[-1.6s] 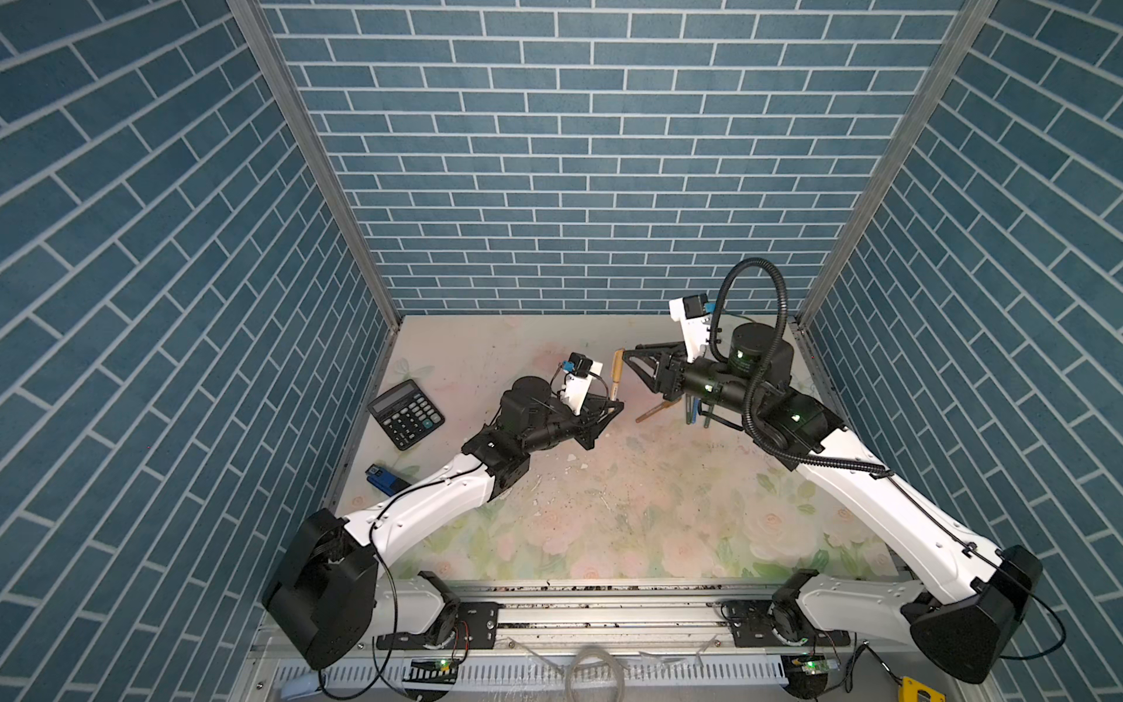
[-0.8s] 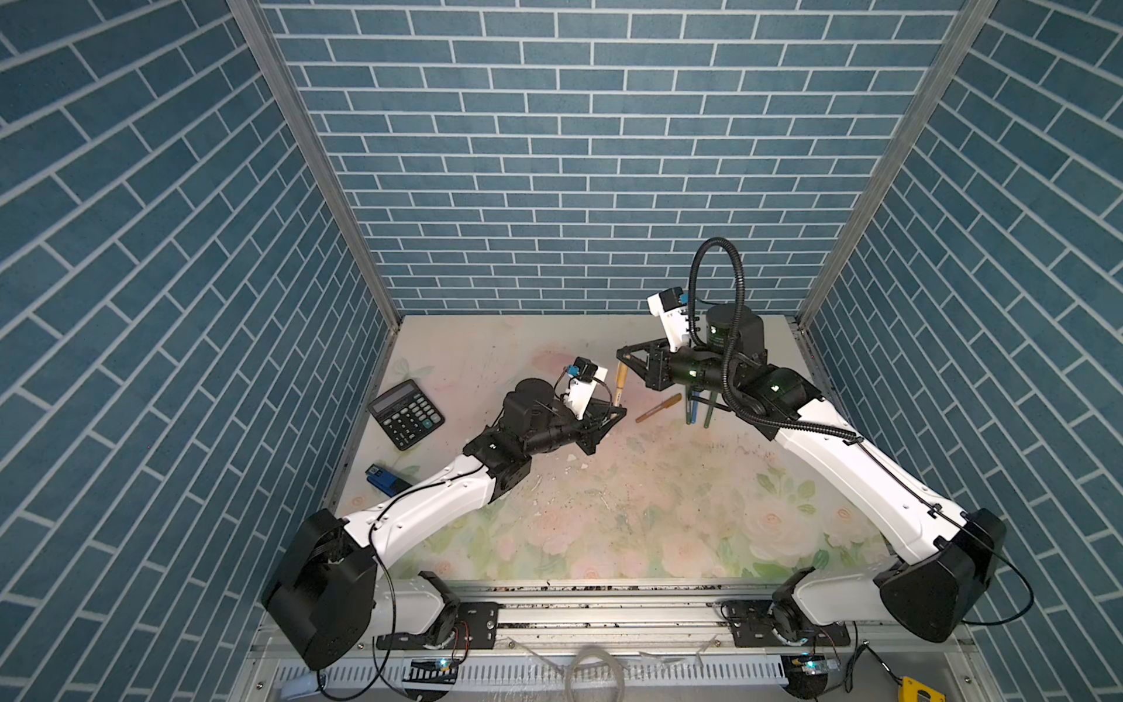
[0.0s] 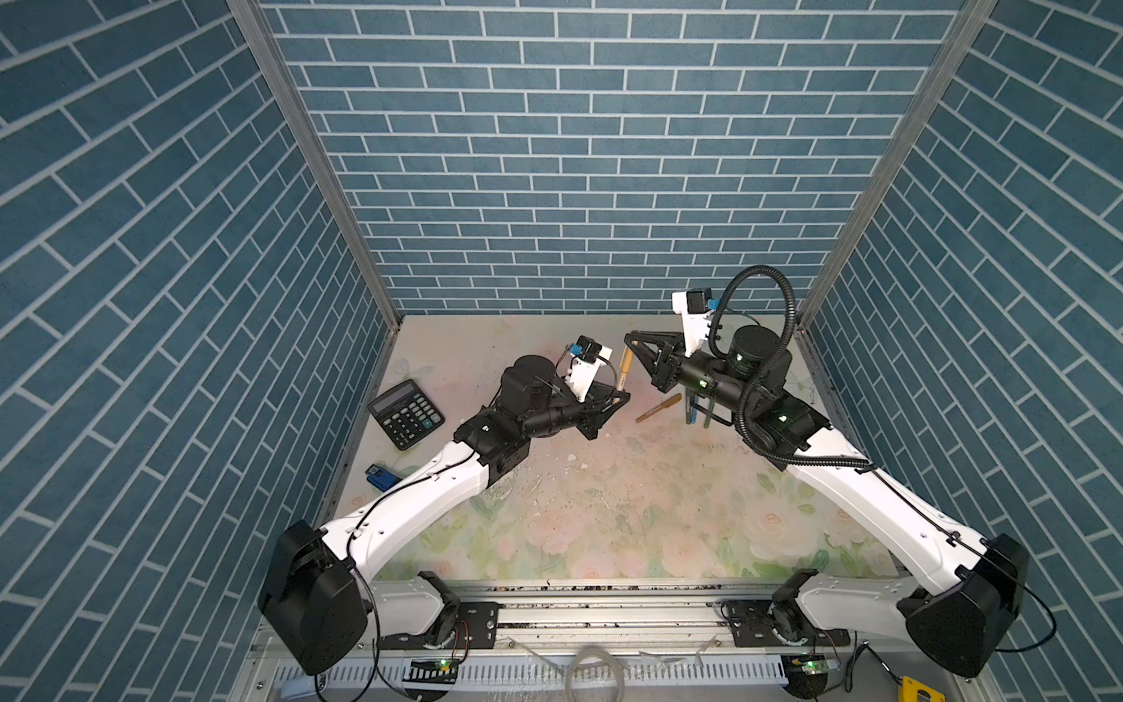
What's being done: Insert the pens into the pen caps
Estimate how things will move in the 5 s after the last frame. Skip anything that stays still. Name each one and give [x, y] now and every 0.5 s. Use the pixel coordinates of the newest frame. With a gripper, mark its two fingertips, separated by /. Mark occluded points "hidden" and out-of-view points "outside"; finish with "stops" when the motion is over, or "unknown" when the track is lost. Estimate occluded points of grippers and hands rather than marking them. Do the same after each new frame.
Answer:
orange pen with cap: [625, 372] [615, 364] [604, 355] [599, 350] [605, 329] [631, 295] [620, 371] [614, 408] [611, 410] stops
robot's left gripper: [624, 390]/[627, 392] [630, 382]/[633, 385] [611, 381]/[614, 383] [610, 374]/[613, 376] [602, 369]/[620, 380] [572, 353]/[608, 372] [504, 356]/[551, 355] [501, 359]/[550, 358] [513, 361]/[560, 366] stops
robot's right gripper: [625, 343]/[628, 341] [633, 334]/[636, 333] [626, 341]/[646, 329] [597, 361]/[609, 355] [593, 354]/[596, 352] [624, 293]/[628, 293] [615, 377]/[618, 378] [610, 408]/[613, 408] [607, 411]/[610, 412] stops

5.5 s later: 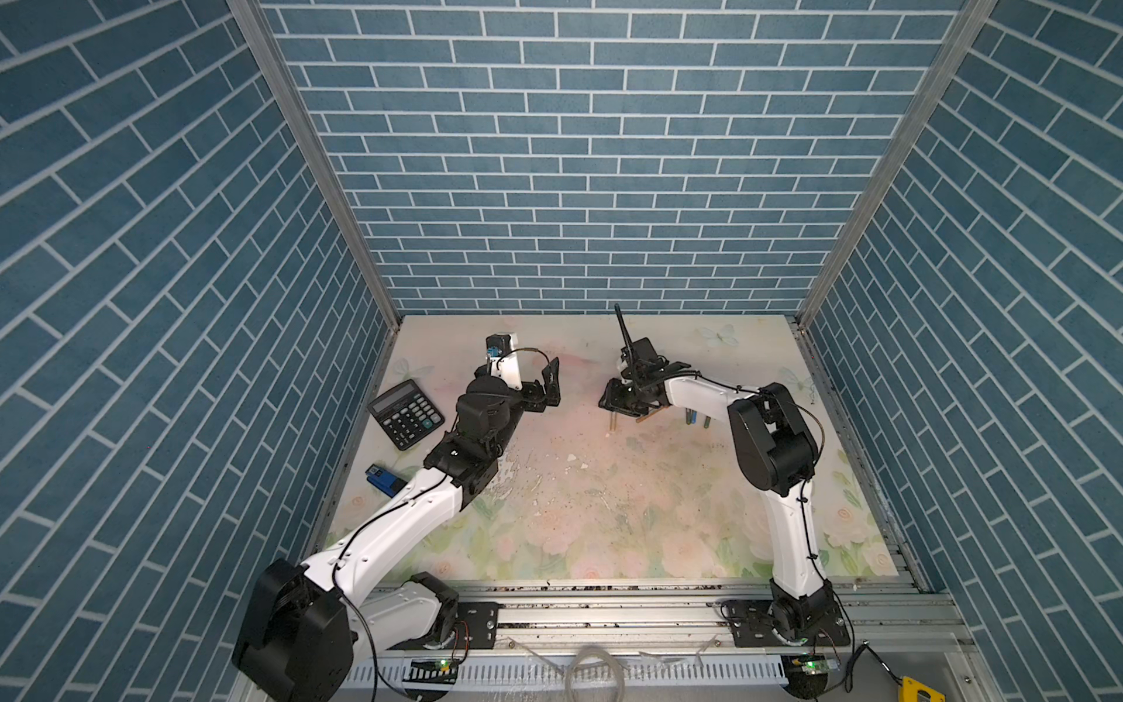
robot's left gripper: [511, 358]/[557, 361] [522, 360]/[565, 362] [553, 403]/[595, 406] [576, 432]/[616, 439] [585, 425]/[622, 428] [573, 427]/[608, 428] [568, 429]/[602, 430] [536, 373]/[585, 375] [436, 423]/[484, 423] [432, 424]/[477, 422] [434, 409]/[477, 407]
robot's right gripper: [599, 404]/[613, 408] [594, 413]/[612, 417] [598, 413]/[613, 420] [599, 413]/[614, 420] [600, 416]/[614, 424] [601, 415]/[615, 424] [609, 420]/[623, 429] [635, 381]/[664, 387] [721, 402]/[765, 403] [740, 414]/[785, 417] [757, 410]/[800, 418]

